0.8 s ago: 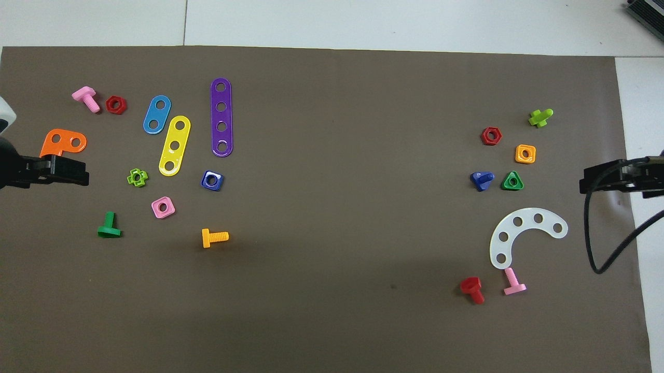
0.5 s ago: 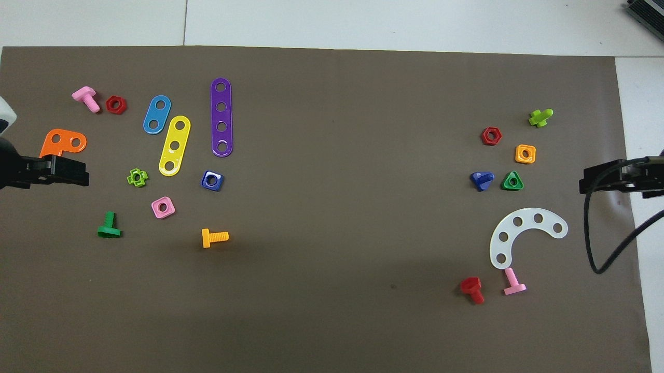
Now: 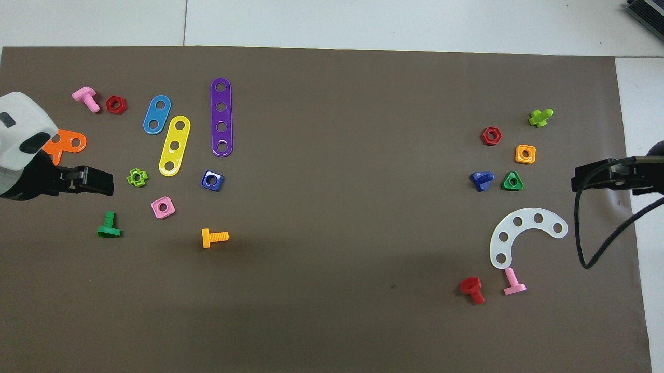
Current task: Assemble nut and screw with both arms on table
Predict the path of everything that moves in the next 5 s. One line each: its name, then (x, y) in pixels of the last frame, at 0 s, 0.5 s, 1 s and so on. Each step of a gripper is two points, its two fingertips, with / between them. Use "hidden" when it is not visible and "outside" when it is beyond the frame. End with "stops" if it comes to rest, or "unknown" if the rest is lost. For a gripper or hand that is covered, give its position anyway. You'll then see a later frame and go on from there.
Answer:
blue square nut: (212, 180) (212, 180) (212, 180) (212, 180) (212, 180) (211, 180) (213, 177) (216, 169) (213, 159) (217, 153) (242, 154)
blue screw: (481, 180) (481, 180) (481, 180) (481, 180) (481, 180) (481, 178) (461, 167) (407, 158) (349, 173) hidden hidden
robot's left gripper: (105, 187)/(53, 189) (170, 168)/(128, 166) (208, 166)/(177, 157) (224, 176)/(197, 164) (222, 181)/(198, 170) (218, 181)/(203, 174) (219, 174)/(202, 172) (227, 168)/(209, 167) (221, 156)/(202, 156) (227, 149)/(208, 152) (248, 149)/(228, 154)
robot's right gripper: (635, 188)/(578, 184) (575, 164)/(531, 173) (525, 161)/(490, 172) (500, 170)/(476, 178) (493, 172)/(479, 177) (488, 176)/(482, 178) (484, 162)/(477, 164) (408, 154)/(400, 156) (353, 171)/(345, 172) (308, 175)/(301, 176) (314, 177)/(296, 178)

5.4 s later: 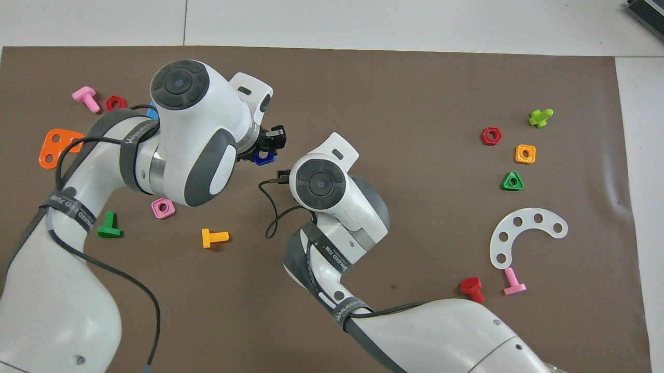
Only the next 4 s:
blue square nut: (264, 155) (285, 165) (305, 173) (302, 177) (301, 182) stops
robot's left gripper: (274, 149)/(255, 155) (300, 154)/(282, 161) (313, 168)/(295, 173) (309, 170)/(292, 176) (309, 178)/(293, 184) (309, 174)/(286, 181) (293, 142)/(256, 157) (187, 153)/(141, 158) (114, 172)/(66, 173)
robot's right gripper: (331, 172)/(295, 173) (399, 165)/(357, 167) (490, 148)/(444, 149) (576, 150)/(524, 144) (661, 161)/(600, 154) outside/(609, 169) (663, 181)/(602, 175) stops

